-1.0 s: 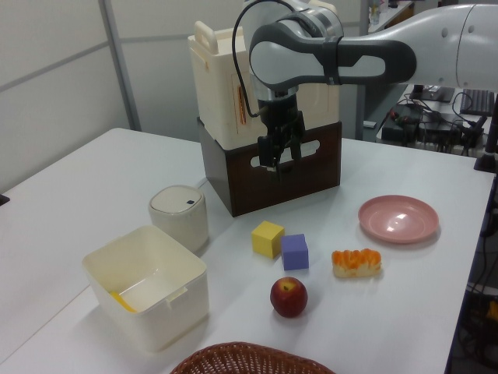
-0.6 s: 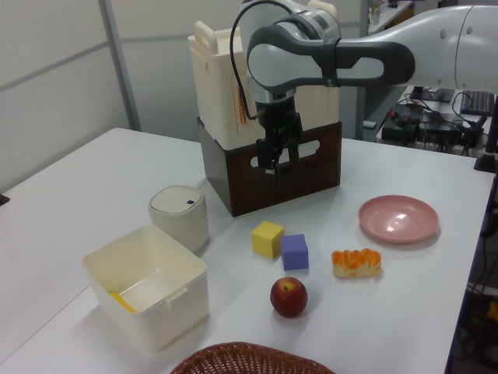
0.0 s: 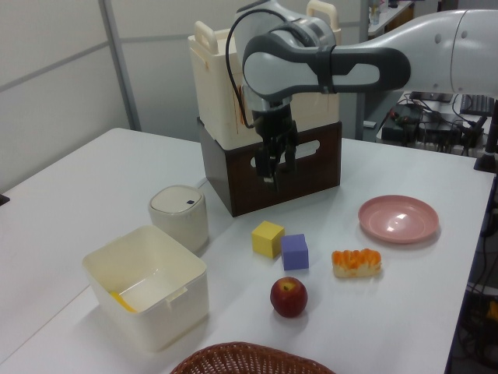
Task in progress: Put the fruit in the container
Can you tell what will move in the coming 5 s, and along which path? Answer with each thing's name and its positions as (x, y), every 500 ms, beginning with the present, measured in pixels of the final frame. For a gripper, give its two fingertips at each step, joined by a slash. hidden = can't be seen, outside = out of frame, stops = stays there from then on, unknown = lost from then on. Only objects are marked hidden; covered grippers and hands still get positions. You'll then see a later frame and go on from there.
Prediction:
red apple: (289, 297) (289, 297) (289, 297) (289, 297) (289, 297) (289, 297) (291, 297) (294, 297) (292, 300) (292, 297) (279, 283)
gripper: (292, 169)/(275, 189) (298, 193)/(283, 215) (301, 223)/(288, 246) (303, 250)/(291, 276) (299, 272)/(288, 299) (290, 274)/(278, 301) (285, 278)/(279, 293) (288, 279)/(280, 298) (296, 272)/(285, 302) (303, 283)/(294, 310) (292, 272)/(282, 297)

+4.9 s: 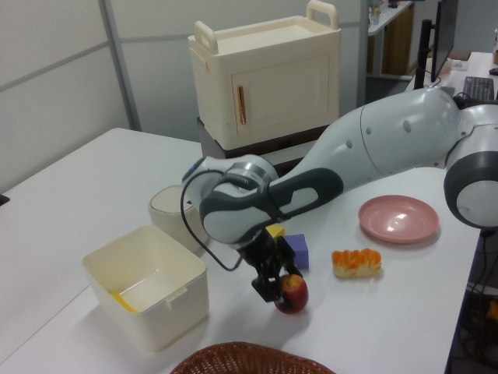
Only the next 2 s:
red apple: (290, 294) (247, 254) (188, 251) (178, 290) (177, 289)
yellow banana: (124, 305) (124, 305) (124, 305) (124, 304) (136, 301)
gripper: (299, 280)/(290, 306) (262, 243)/(248, 267) (190, 230)/(160, 243) (186, 229)/(148, 242) (251, 189)/(227, 208)

